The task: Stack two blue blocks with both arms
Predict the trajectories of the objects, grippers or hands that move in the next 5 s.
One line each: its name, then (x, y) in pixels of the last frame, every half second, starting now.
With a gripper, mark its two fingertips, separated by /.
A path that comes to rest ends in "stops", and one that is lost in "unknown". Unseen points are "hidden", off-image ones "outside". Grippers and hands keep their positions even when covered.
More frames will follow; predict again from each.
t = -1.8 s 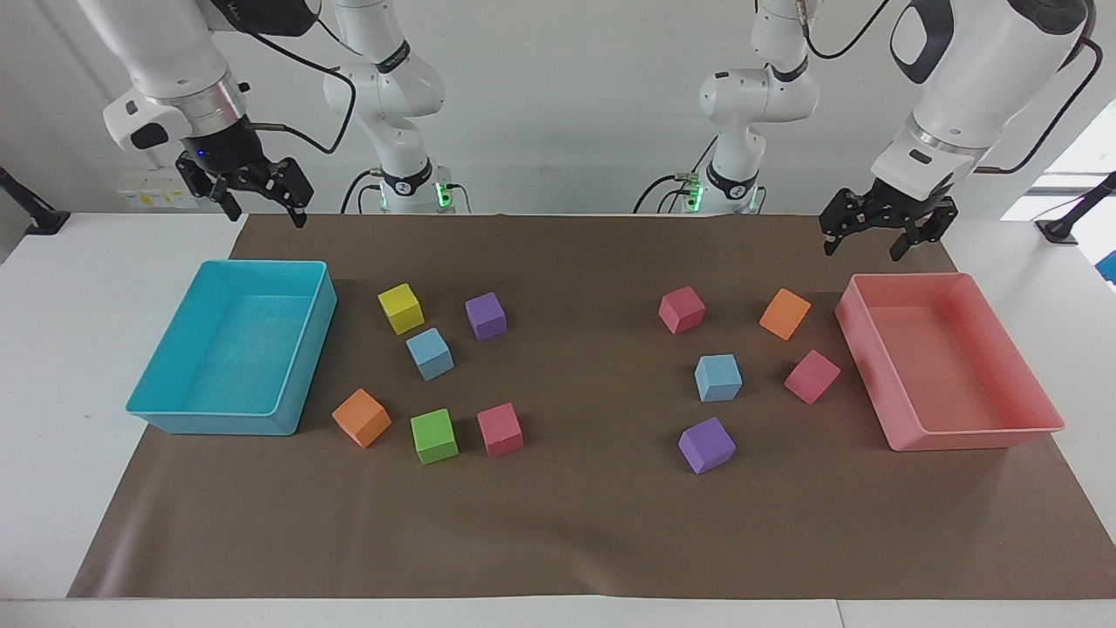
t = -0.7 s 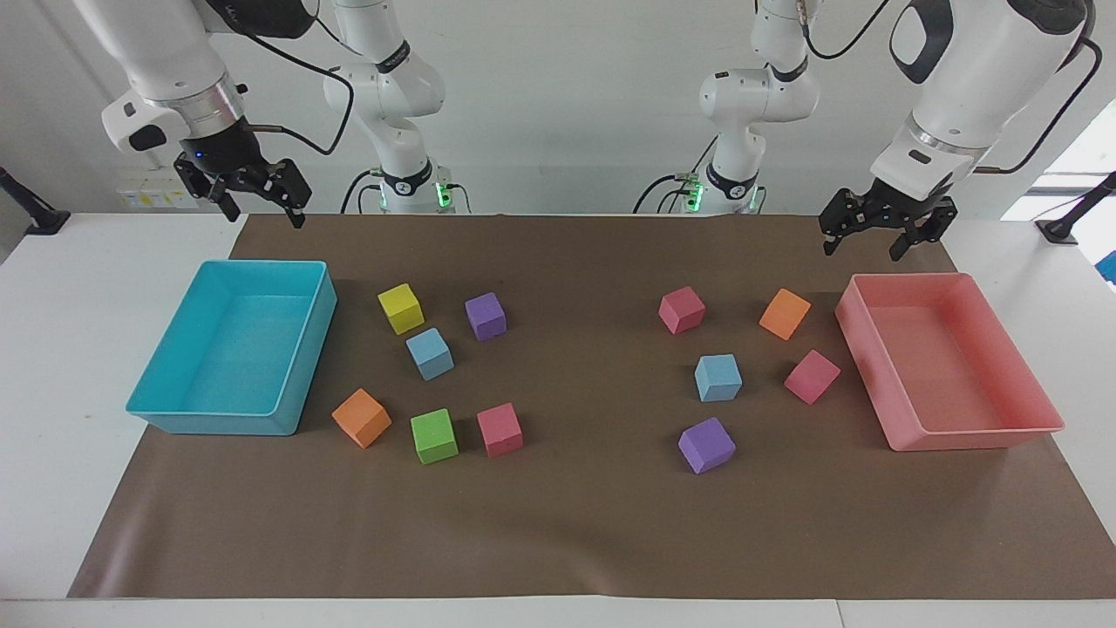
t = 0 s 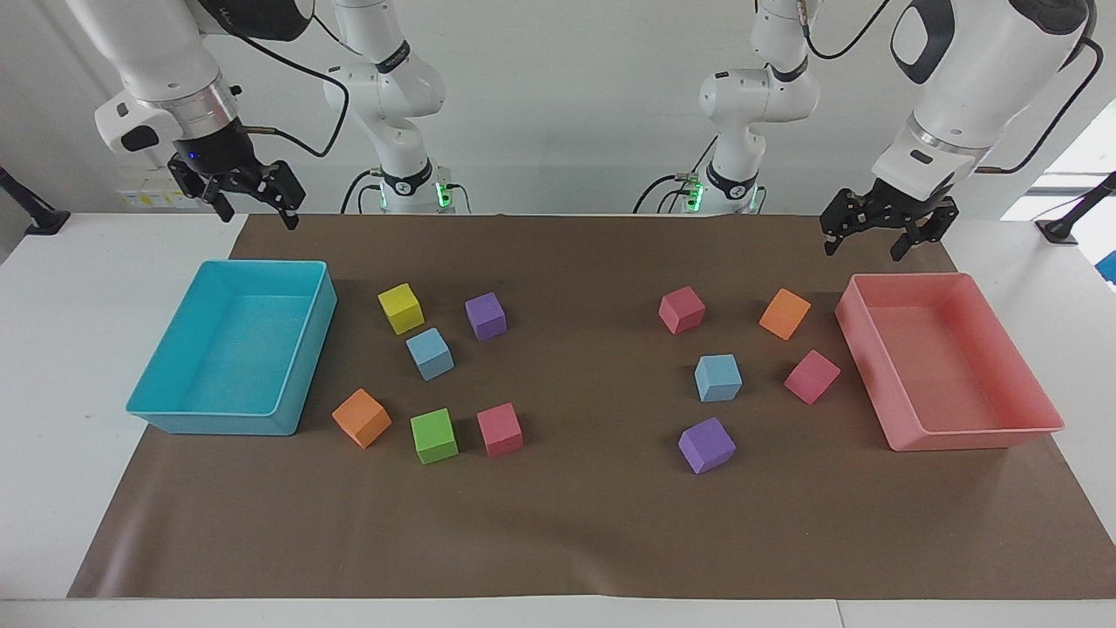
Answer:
robot's right gripper: (231, 217)/(291, 225) (230, 216)/(291, 224) (236, 218)/(296, 225) (251, 220)/(313, 225) (253, 220)/(314, 225) (258, 220)/(319, 224) (285, 259)/(343, 255) (352, 319)/(404, 301) (384, 355)/(429, 330) (404, 365)/(445, 338) (411, 362)/(449, 334)

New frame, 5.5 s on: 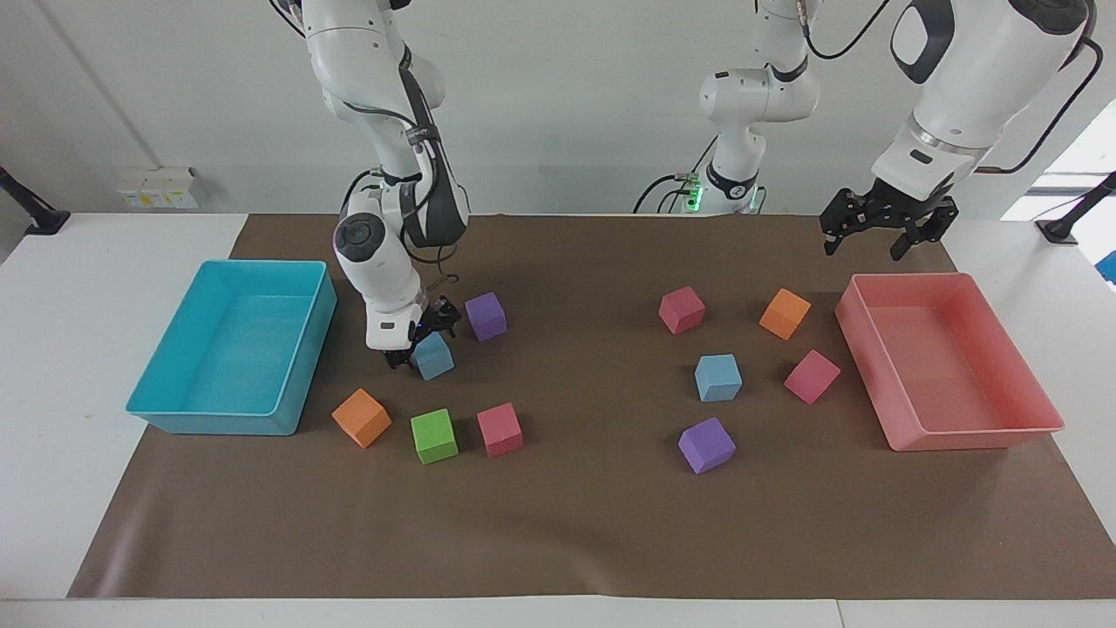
light blue block: (431, 354) (432, 354) (436, 354) (418, 336) (417, 318) (473, 323) (539, 332) (585, 341) stops
robot's right gripper: (412, 366)/(449, 338) (415, 366)/(448, 340) (420, 363)/(444, 346) (407, 346)/(432, 331) (402, 319)/(431, 311) (461, 326)/(490, 320) (527, 334)/(555, 330) (573, 344)/(600, 340) (578, 348)/(604, 342) (577, 348)/(604, 342) (570, 345)/(615, 333)

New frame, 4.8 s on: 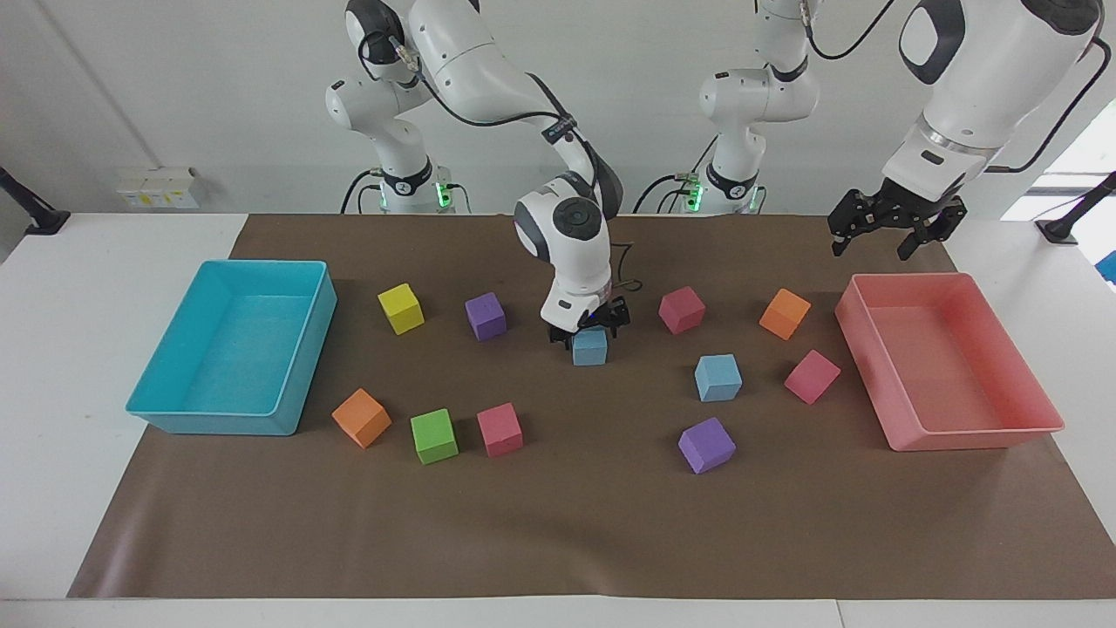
light blue block: (718, 377) (718, 377) (718, 377) (718, 377) (718, 377) (718, 377) (718, 377) (718, 377) (715, 378) (709, 357) (630, 343)
robot's left gripper: (841, 252)/(903, 255) (840, 252)/(902, 256) (842, 256)/(903, 259) (820, 291)/(882, 296) (750, 342)/(806, 351) (715, 368)/(767, 377) (703, 373)/(752, 380) (691, 377)/(738, 382) (701, 380)/(730, 381) (696, 357)/(727, 356) (611, 342)/(641, 341)
robot's right gripper: (569, 348)/(611, 338) (570, 339)/(616, 327) (537, 337)/(586, 325) (484, 351)/(525, 330) (499, 345)/(517, 335) (517, 340)/(518, 340) (535, 340)/(535, 340) (542, 339)/(543, 339) (542, 346)/(542, 346) stops

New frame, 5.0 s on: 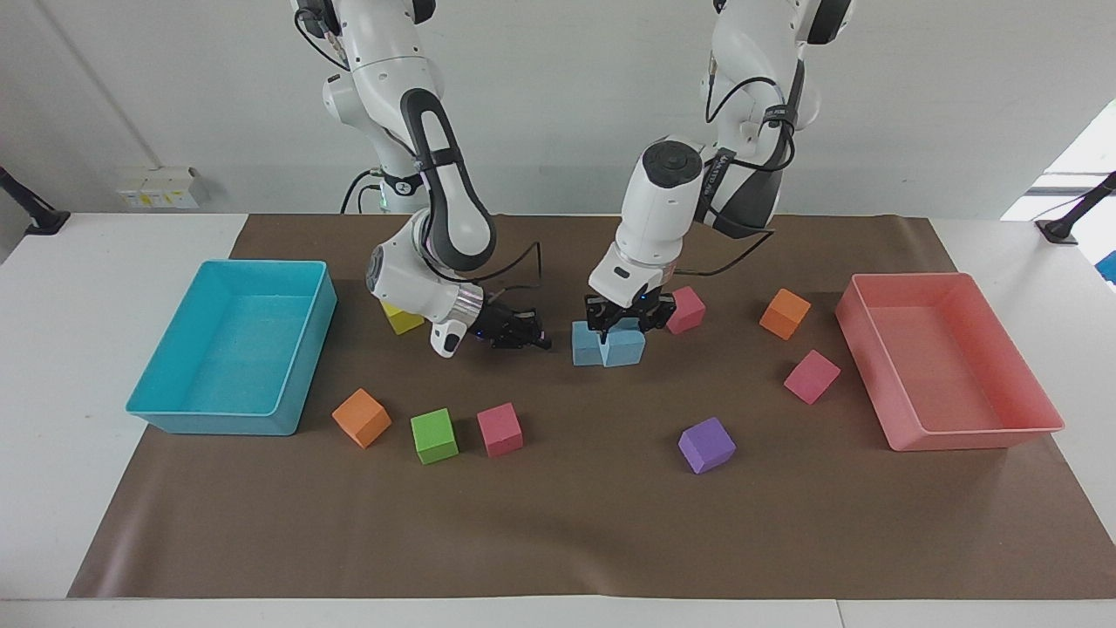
light blue block: (623, 342) (595, 331) stops
robot's left gripper: (606, 343)/(636, 342) (574, 335)/(605, 336) (575, 331)/(604, 332) stops

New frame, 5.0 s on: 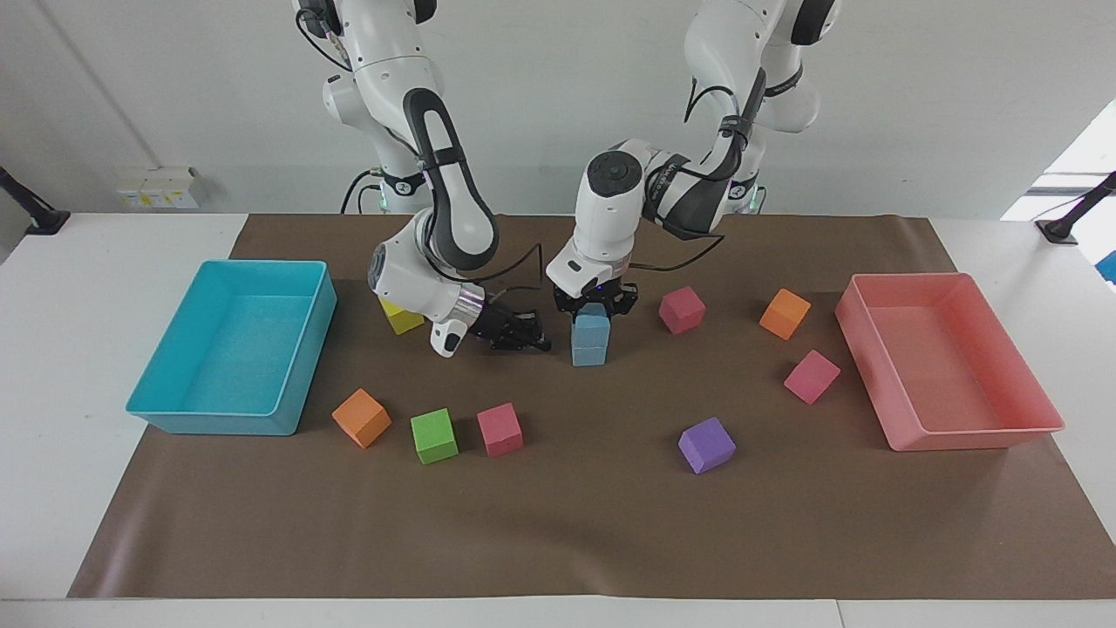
robot's left gripper: (575, 323)/(604, 324) (572, 322)/(605, 323) (565, 319)/(613, 321) (599, 309)/(650, 309) (716, 279)/(772, 281) (798, 259)/(858, 264) (811, 257)/(871, 260) (830, 247)/(890, 249) (828, 238)/(889, 241) stops
robot's right gripper: (548, 348)/(549, 348) (549, 348)/(549, 348) (548, 348)/(549, 348) (547, 350)/(548, 350) (521, 357)/(540, 343) (434, 348)/(476, 324) (350, 316)/(402, 298) (314, 274)/(373, 264) (263, 231)/(328, 225) (245, 210)/(310, 206) (240, 201)/(306, 197)

